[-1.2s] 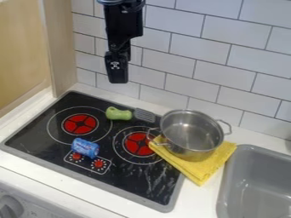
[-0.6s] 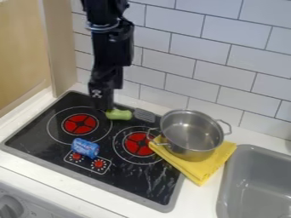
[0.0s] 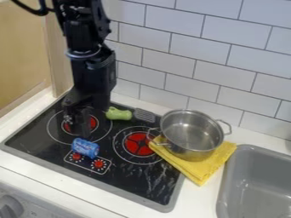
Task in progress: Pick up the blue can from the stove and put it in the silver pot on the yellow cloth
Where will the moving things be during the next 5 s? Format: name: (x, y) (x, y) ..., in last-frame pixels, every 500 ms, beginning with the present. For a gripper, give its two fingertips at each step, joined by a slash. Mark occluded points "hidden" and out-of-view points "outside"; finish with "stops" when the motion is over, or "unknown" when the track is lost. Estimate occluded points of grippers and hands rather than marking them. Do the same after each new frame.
blue can: (85, 148) (86, 148) (86, 148) (87, 147) (99, 136) (115, 124) (150, 113) (179, 125) (185, 130) (184, 134) (183, 136)
black robot gripper: (82, 137)/(92, 122) (79, 147)/(90, 132) (81, 154)/(90, 139) (83, 158)/(90, 145) (98, 148)/(102, 137) (114, 136)/(119, 125) (148, 126)/(153, 114) (177, 137)/(181, 125) (182, 142)/(187, 129) (182, 144)/(188, 129) (184, 132)/(190, 119)

